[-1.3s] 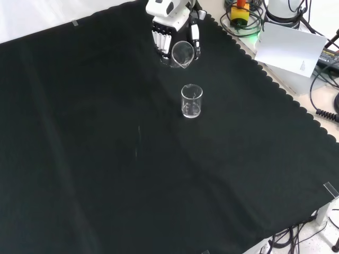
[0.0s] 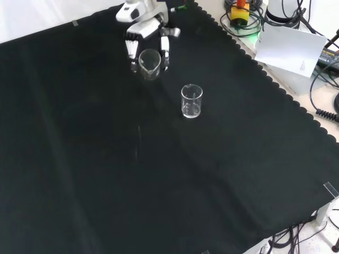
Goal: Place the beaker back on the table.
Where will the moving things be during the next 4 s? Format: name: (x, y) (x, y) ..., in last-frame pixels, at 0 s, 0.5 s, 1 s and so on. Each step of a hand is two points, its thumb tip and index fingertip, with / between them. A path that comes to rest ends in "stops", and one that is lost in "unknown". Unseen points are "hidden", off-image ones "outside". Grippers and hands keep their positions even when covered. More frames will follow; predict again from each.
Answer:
clear glass beaker: (150, 65) (137, 86) (129, 97) (127, 102) (127, 104) (129, 106) (130, 105) stops
white robot hand: (165, 69)/(135, 71) (152, 90)/(121, 92) (145, 100)/(114, 103) (142, 105)/(111, 108) (143, 107)/(112, 111) (145, 108)/(114, 111) (147, 102)/(112, 106) (149, 93)/(111, 97) (151, 73)/(110, 73)

